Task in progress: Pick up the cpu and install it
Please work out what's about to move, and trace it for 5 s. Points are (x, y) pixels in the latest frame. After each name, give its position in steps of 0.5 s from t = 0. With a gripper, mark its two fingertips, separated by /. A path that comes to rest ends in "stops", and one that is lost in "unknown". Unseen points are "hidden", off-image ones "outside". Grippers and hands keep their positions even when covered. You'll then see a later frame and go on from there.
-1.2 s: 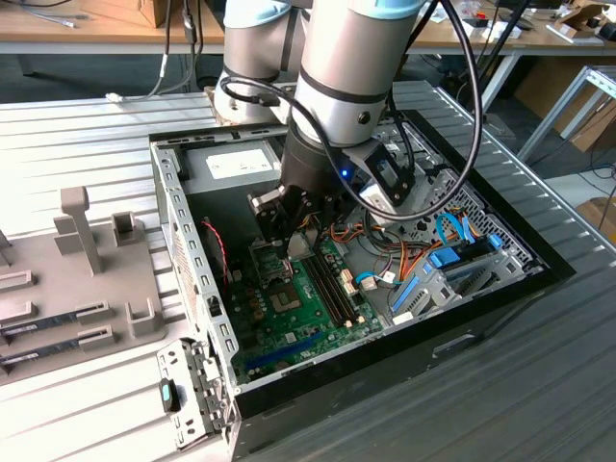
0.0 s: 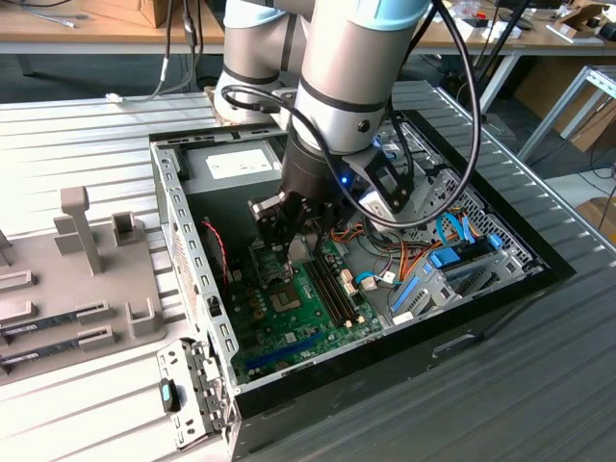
small square CPU chip: (291, 259) (291, 261) (291, 264) (291, 267) (293, 269) (295, 271) (295, 274) (296, 277) (297, 281) stops
gripper: (310, 251)/(283, 258) (310, 254)/(283, 262) (310, 256)/(284, 264) (311, 259)/(284, 267) (311, 261)/(285, 269) (313, 262)/(287, 270) (315, 264)/(288, 272) (316, 268)/(290, 277) (317, 272)/(291, 280) stops

